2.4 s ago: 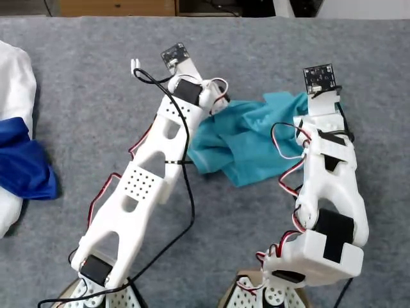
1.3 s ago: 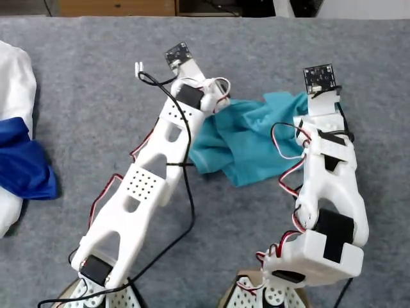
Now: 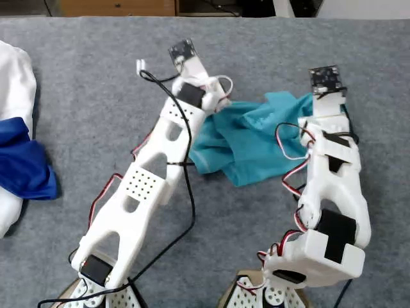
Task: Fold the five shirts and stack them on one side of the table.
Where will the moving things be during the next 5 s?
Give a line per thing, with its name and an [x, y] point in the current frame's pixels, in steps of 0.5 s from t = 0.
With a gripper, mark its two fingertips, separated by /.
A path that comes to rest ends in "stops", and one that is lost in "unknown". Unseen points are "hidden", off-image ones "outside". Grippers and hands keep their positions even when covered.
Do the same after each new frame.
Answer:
teal T-shirt: [258, 133] [251, 124] [239, 117] [211, 129] [202, 147] stops
left gripper: [209, 115]/[205, 117] [194, 92]/[189, 94] [169, 75]/[165, 77] [129, 106]/[124, 108] [120, 164]/[115, 164] [116, 169]/[111, 169] [117, 173]/[112, 175] stops
right gripper: [312, 150]/[321, 149] [334, 158]/[343, 158] [339, 161]/[349, 161] [287, 130]/[297, 126] [240, 93]/[253, 86] [199, 97]/[214, 86] [184, 103]/[201, 94] [180, 108]/[197, 99] [182, 108]/[198, 100] [191, 105]/[199, 101] [198, 102]/[203, 100]

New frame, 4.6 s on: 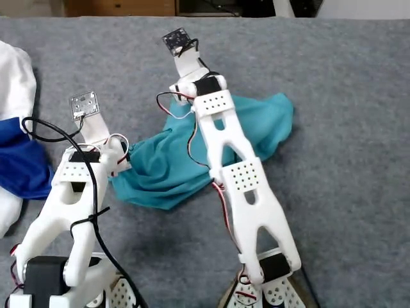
teal T-shirt: [201, 148] [202, 148] [202, 149] [202, 149] [202, 149] [202, 149] [202, 149] [202, 149] [202, 144] [202, 133] [218, 108]
left gripper: [116, 173]/[111, 175] [116, 173]/[111, 175] [116, 173]/[111, 175] [116, 173]/[111, 175] [116, 173]/[111, 175] [116, 173]/[111, 175] [116, 173]/[111, 175] [116, 173]/[111, 175] [116, 173]/[111, 175] [112, 153]/[107, 155] [98, 95]/[92, 98]
right gripper: [193, 104]/[199, 101] [199, 102]/[205, 100] [205, 108]/[210, 106] [209, 117]/[214, 114] [207, 113]/[213, 109] [204, 110]/[209, 107] [203, 112]/[208, 109] [204, 110]/[210, 107] [209, 95]/[214, 92] [223, 61]/[229, 58] [283, 21]/[291, 17]

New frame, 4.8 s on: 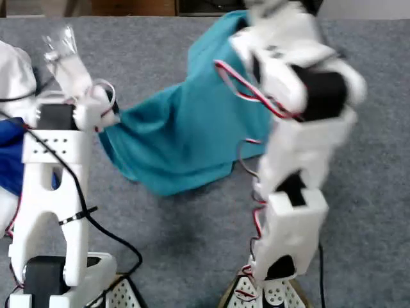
teal T-shirt: [202, 121] [234, 101] [239, 132] [247, 160] [238, 153] [220, 137] [215, 126] [215, 110] [216, 108] [219, 118] [222, 132]
left gripper: [106, 122]/[101, 125] [76, 70]/[68, 74] [19, 86]/[9, 91] [6, 128]/[1, 132] [30, 114]/[20, 118] [72, 76]/[62, 79] [97, 55]/[90, 56] [107, 38]/[101, 41] [111, 47]/[106, 51] [115, 68]/[110, 70] [119, 89]/[114, 90]
right gripper: [241, 26]/[247, 22] [341, 15]/[349, 12] [405, 31]/[409, 33] [409, 110]/[409, 120] [393, 65]/[399, 69] [343, 13]/[355, 9] [301, 12]/[309, 9] [297, 6]/[304, 3] [292, 10]/[299, 7] [294, 25]/[300, 22] [297, 43]/[303, 39]

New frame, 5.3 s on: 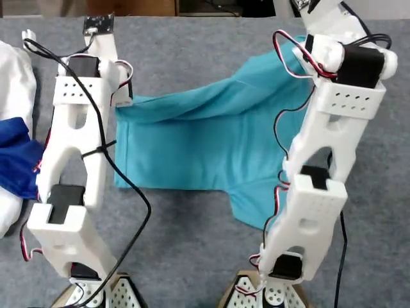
teal T-shirt: [224, 140] [224, 149] [224, 157] [223, 159] stops
left gripper: [122, 101]/[117, 102] [125, 121]/[119, 122] [127, 141]/[122, 141] [120, 149]/[115, 149] [125, 160]/[119, 160] [126, 168]/[121, 167] [126, 175]/[120, 173] [141, 182]/[120, 173] [127, 146]/[108, 145] [128, 148]/[111, 148] [129, 150]/[113, 151]
right gripper: [299, 53]/[304, 49] [301, 89]/[306, 85] [302, 136]/[307, 132] [300, 179]/[305, 175] [306, 193]/[311, 189] [306, 197]/[311, 193] [304, 201]/[309, 197] [302, 203]/[315, 194] [299, 195]/[313, 184] [289, 190]/[303, 179] [279, 186]/[293, 174]

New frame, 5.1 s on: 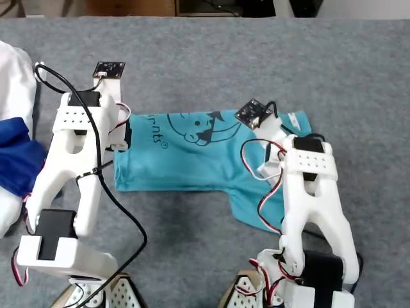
right gripper: [277, 185]/[291, 173] [276, 192]/[289, 180] [275, 200]/[288, 188] [272, 212]/[285, 200] [271, 229]/[283, 215] [276, 230]/[286, 215] [284, 229]/[296, 216] [289, 233]/[300, 220] [288, 234]/[298, 221] stops

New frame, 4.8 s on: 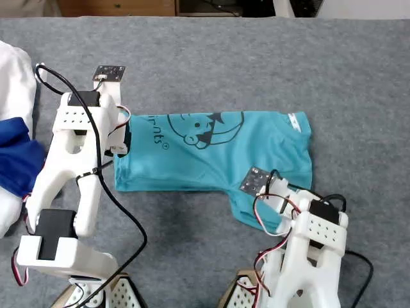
left gripper: [128, 154]/[113, 155] [128, 154]/[113, 155] [128, 154]/[113, 155] [128, 154]/[113, 155] [128, 154]/[113, 155] [127, 151]/[111, 152] [136, 155]/[119, 155] [137, 167]/[122, 166] [131, 179]/[122, 178] [129, 187]/[123, 186] [128, 189]/[123, 188]
right gripper: [288, 235]/[297, 223] [288, 236]/[295, 225] [289, 234]/[295, 226] [292, 234]/[296, 227] [292, 235]/[297, 228] [293, 233]/[302, 222] [298, 211]/[310, 198] [298, 161]/[311, 149] [293, 133]/[305, 122] [291, 129]/[301, 120] [294, 127]/[300, 122]

